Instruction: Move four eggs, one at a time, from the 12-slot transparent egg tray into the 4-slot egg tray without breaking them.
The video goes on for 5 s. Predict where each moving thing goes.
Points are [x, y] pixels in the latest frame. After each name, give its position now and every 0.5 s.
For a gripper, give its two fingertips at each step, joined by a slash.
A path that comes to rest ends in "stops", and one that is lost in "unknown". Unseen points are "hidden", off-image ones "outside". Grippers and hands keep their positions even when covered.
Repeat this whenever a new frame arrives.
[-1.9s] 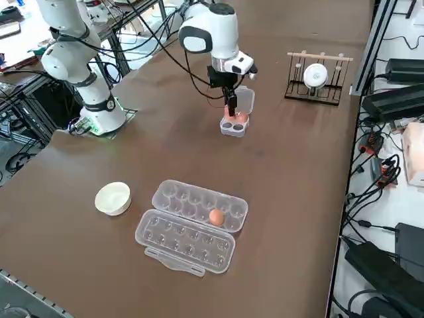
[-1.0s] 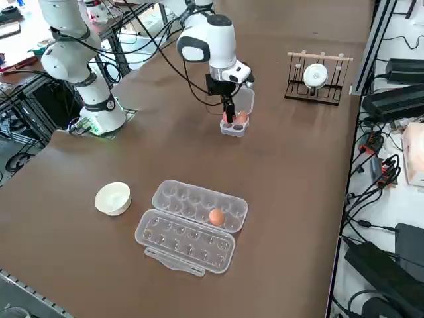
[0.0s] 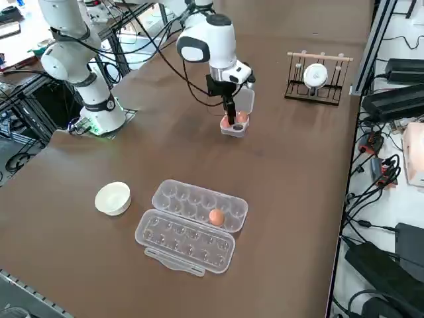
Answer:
gripper: [231, 124]/[226, 109] [227, 123]/[222, 107] [218, 140]/[210, 122] [222, 168]/[205, 151] [229, 190]/[208, 175] [227, 205]/[204, 190] [226, 216]/[203, 202] [229, 219]/[206, 206] [230, 222]/[206, 210] stops

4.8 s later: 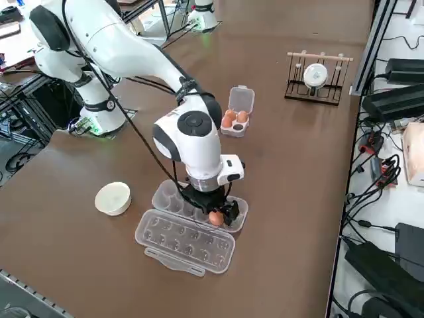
brown egg: [217, 217] [217, 217] [217, 217] [217, 214] [217, 199] [218, 184] [226, 158] [236, 127] [241, 113] [240, 115] [239, 116]
gripper: [228, 223]/[206, 212] [227, 225]/[206, 215] [225, 226]/[208, 217] [224, 225]/[210, 217] [225, 223]/[210, 215] [227, 200]/[212, 191] [230, 163]/[218, 152] [240, 124]/[233, 113] [247, 116]/[243, 105] [243, 118]/[241, 109] [240, 120]/[238, 110]

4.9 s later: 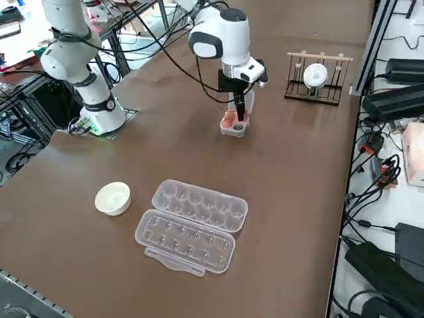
gripper: [241, 119]/[239, 110] [237, 122]/[236, 112] [235, 123]/[234, 113] [234, 124]/[233, 114] [235, 126]/[233, 110] [242, 117]/[240, 102] [245, 92]/[242, 76] [240, 73]/[241, 57] [229, 54]/[236, 37] [220, 42]/[230, 26] [208, 35]/[218, 20]

